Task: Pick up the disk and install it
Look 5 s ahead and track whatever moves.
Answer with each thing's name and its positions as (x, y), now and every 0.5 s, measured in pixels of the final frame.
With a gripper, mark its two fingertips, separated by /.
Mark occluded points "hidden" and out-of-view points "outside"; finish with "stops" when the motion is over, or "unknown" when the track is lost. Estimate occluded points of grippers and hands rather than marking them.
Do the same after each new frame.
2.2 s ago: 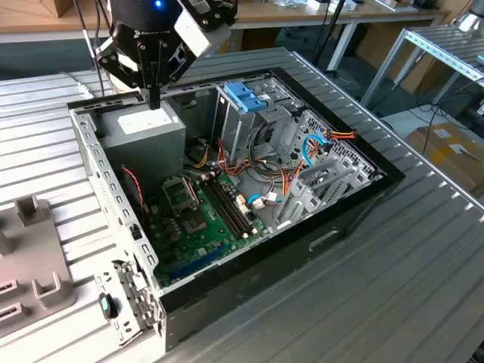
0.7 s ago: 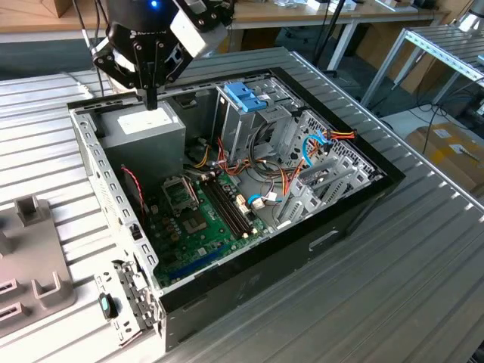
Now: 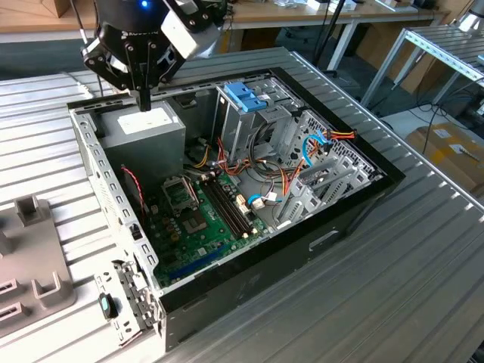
gripper: (147, 111)/(146, 111) (142, 112)/(141, 112) (139, 113)/(138, 113) (135, 114)/(135, 114) (131, 115)/(130, 115) (126, 116)/(126, 116) (123, 116)/(123, 116) (120, 117)/(119, 117) (117, 118)/(116, 118) (113, 118)/(113, 119) (109, 119)/(109, 119)

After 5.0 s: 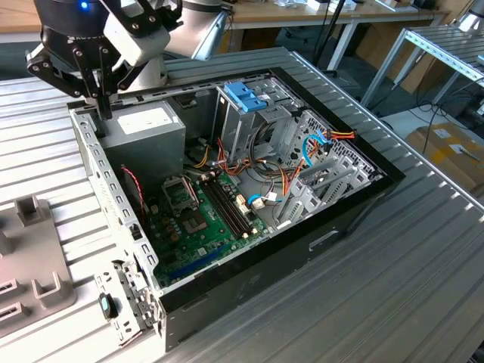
gripper: (109, 119)/(109, 119) (103, 121)/(103, 121) (95, 123)/(95, 123) (88, 124)/(88, 124) (83, 125)/(82, 125) (77, 127)/(77, 127) (72, 128)/(71, 128) (67, 129)/(67, 129) (61, 130)/(60, 130) (56, 131)/(56, 132) (51, 133)/(50, 133)

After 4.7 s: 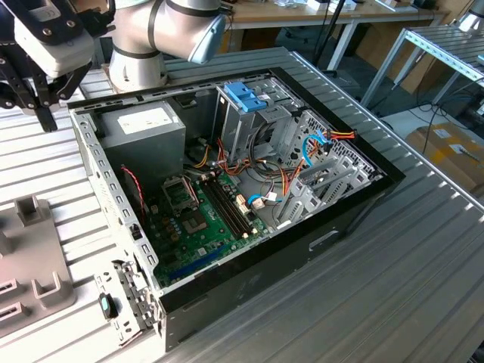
gripper: (54, 132)/(54, 132) (48, 133)/(48, 133) (44, 134)/(44, 134) (38, 135)/(37, 136) (29, 137)/(29, 138) (21, 139)/(20, 139) (15, 140)/(14, 141) (15, 141)/(14, 141) (14, 141)/(14, 141) (10, 142)/(9, 142) (3, 143)/(2, 143)

